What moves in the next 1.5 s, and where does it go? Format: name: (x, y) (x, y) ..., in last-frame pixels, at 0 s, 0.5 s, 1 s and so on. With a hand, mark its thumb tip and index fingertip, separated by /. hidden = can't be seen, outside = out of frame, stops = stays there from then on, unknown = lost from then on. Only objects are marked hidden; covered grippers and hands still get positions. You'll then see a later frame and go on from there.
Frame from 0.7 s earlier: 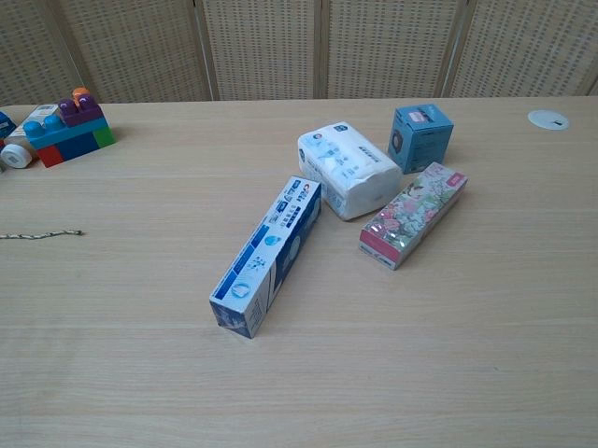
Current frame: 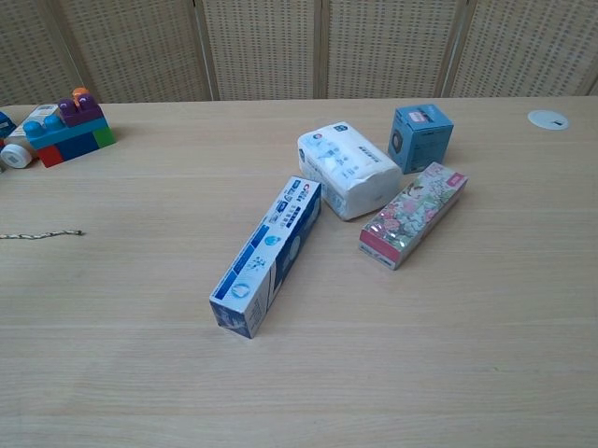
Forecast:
blue and white toothpaste box: (267, 254) (267, 254) (267, 254) (255, 249)
five-fingered robot hand: outside (103, 241)/(222, 195) (183, 282)/(298, 261) (211, 299)/(296, 285)

